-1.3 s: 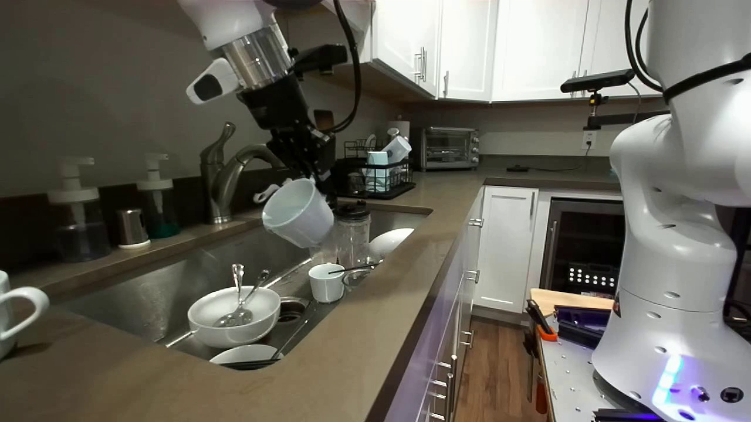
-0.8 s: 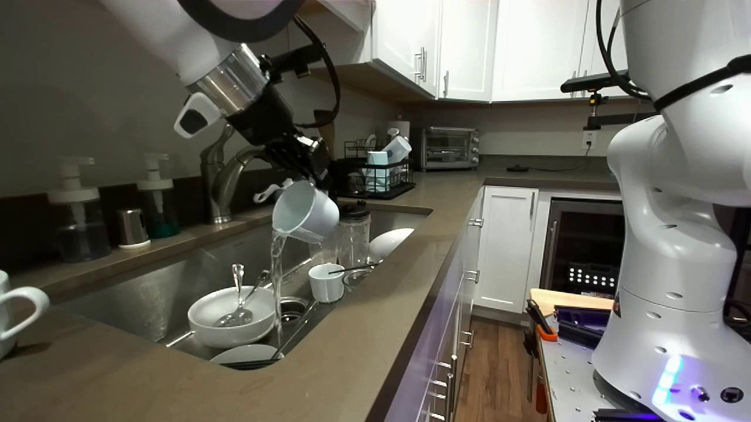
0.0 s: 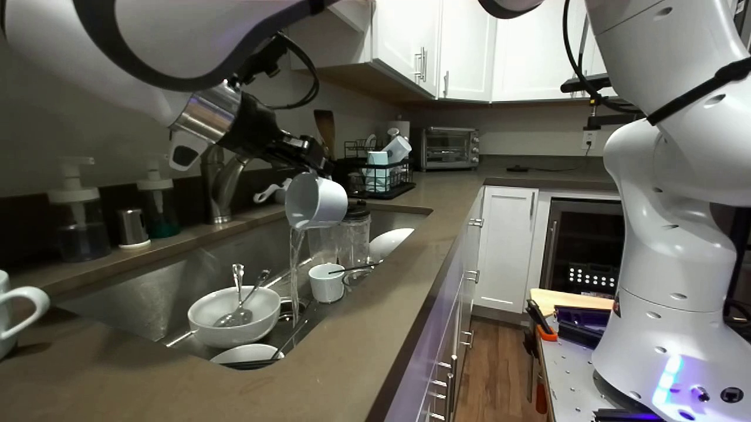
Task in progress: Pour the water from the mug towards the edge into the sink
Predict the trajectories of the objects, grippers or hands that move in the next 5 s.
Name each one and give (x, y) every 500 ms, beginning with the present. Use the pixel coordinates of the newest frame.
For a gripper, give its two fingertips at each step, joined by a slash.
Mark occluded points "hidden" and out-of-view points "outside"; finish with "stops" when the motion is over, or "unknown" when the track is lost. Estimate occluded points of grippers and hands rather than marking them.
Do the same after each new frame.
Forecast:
white mug: (316, 199) (314, 194) (318, 186) (312, 189) (307, 191) (300, 194) (273, 211) (232, 219) (187, 234) (153, 253) (104, 268)
black robot gripper: (333, 173)/(326, 172) (329, 166)/(323, 165) (331, 156)/(324, 156) (326, 158)/(319, 158) (321, 161)/(314, 161) (315, 164)/(308, 164) (295, 179)/(289, 178) (261, 190)/(253, 188) (227, 207)/(218, 203) (203, 224)/(193, 218) (171, 234)/(160, 229)

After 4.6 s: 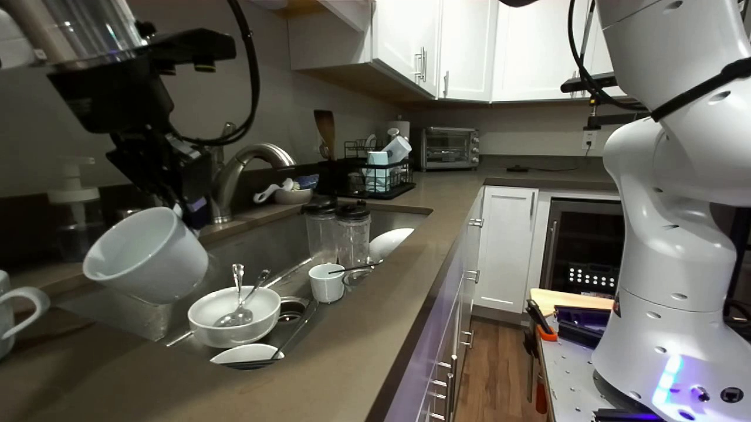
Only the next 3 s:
white mug: (148, 256) (93, 271) (57, 312) (23, 356) (9, 387) (11, 383) (15, 380)
black robot gripper: (199, 226)/(189, 220) (164, 236)/(153, 231) (119, 280)/(106, 272) (74, 326)/(59, 314) (46, 364)/(32, 348) (72, 392)/(33, 358) (84, 390)/(14, 351)

